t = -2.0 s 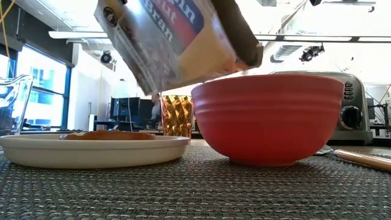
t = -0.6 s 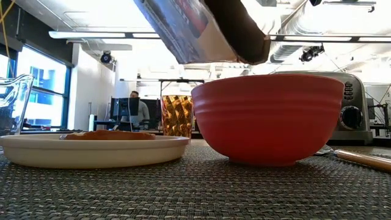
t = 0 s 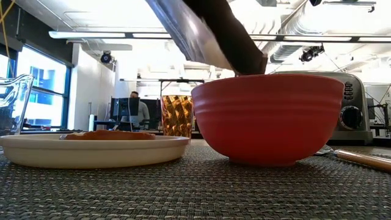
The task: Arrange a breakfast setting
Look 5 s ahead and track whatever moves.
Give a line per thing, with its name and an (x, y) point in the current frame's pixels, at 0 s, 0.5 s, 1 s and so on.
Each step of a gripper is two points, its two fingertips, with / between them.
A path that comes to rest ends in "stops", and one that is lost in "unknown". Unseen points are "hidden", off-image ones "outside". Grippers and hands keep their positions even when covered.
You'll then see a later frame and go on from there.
Raisin Nut Bran cereal box: (199, 10) (198, 15) (199, 18) (203, 16) (200, 14) (188, 16) (191, 16) (200, 16) (207, 16) (213, 14) (220, 10)

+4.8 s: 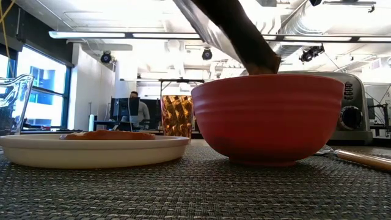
Raisin Nut Bran cereal box: (220, 11) (220, 7) (219, 4) (219, 0) (209, 0) (199, 0) (181, 0) (165, 0) (152, 5) (140, 17) (127, 38)
robot's left gripper: outside outside outside outside outside outside outside outside (137, 2)/(137, 2) (131, 20)/(131, 20) (123, 39)/(123, 39)

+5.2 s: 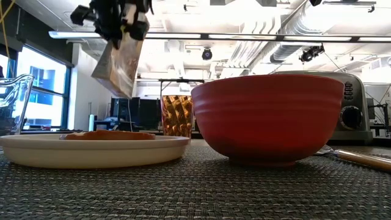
Raisin Nut Bran cereal box: (122, 46) (115, 64) (111, 77) (111, 84) stops
robot's left gripper: (118, 48)/(118, 48) (113, 71)/(113, 71) (108, 89)/(108, 89) (107, 96)/(109, 96) (100, 99)/(112, 99) (95, 91)/(111, 91) (91, 85)/(109, 80) (72, 76)/(89, 64) (62, 67)/(63, 43) (28, 51)/outside outside

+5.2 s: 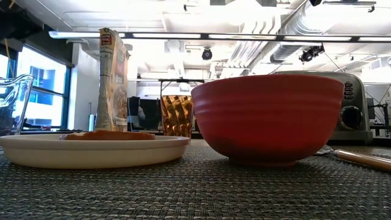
dark red apple: hidden hidden hidden hidden hidden hidden hidden (0, 27) hidden (85, 7) (94, 25)
robot's left gripper: outside outside outside outside outside outside outside (17, 8)/outside outside (96, 9)/outside (110, 35)/(103, 9)

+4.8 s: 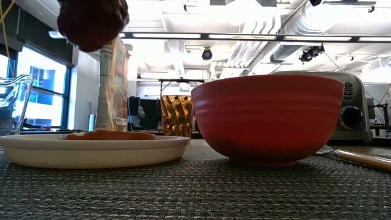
dark red apple: (93, 18) (96, 36) (91, 64) (83, 95) (85, 109) (82, 111) (91, 114) (96, 115) stops
robot's left gripper: (105, 23)/outside (113, 46)/(103, 14) (107, 69)/(91, 32) (102, 99)/(83, 72) (103, 110)/(87, 94) (103, 113)/(86, 97) (104, 113)/(83, 83) (114, 78)/(95, 38) outside outside outside

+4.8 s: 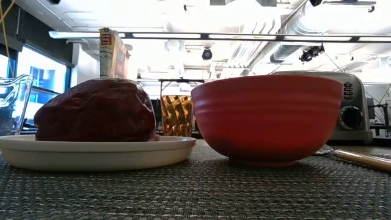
robot's left gripper: outside outside outside (30, 15)/outside (48, 24)/outside stops
robot's right gripper: outside outside outside outside outside outside outside outside outside (321, 6)/(311, 17) (302, 41)/(298, 49)

